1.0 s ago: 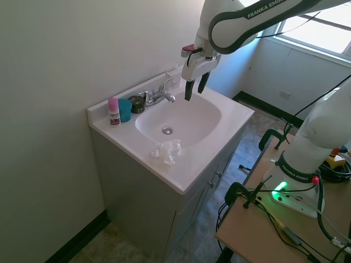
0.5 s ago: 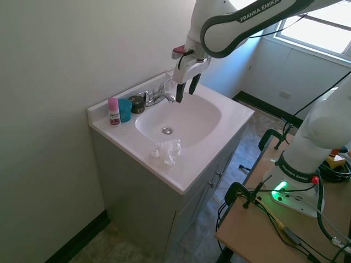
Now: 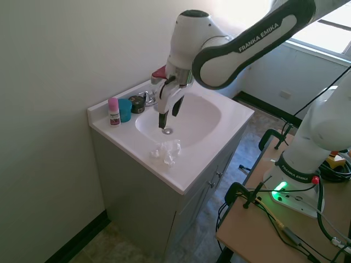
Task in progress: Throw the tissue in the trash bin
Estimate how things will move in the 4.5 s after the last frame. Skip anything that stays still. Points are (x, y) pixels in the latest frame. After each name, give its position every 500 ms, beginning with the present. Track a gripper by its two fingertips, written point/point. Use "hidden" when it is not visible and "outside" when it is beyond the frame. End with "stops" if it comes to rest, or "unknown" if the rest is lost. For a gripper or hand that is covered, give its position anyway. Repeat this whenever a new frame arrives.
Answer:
crumpled white tissue: (166, 151) (166, 151) (167, 152) (167, 152) (165, 134) (163, 100) (161, 65) (184, 55) (216, 53) (215, 63)
robot gripper with black fingers: (162, 128)/(174, 116) (168, 156)/(179, 141) (170, 161)/(180, 145) (170, 161)/(178, 148) (169, 141)/(174, 133) (167, 105)/(171, 101) (166, 70)/(168, 70) (187, 59)/(189, 59) (216, 57)/(220, 56) (215, 67)/(218, 66)

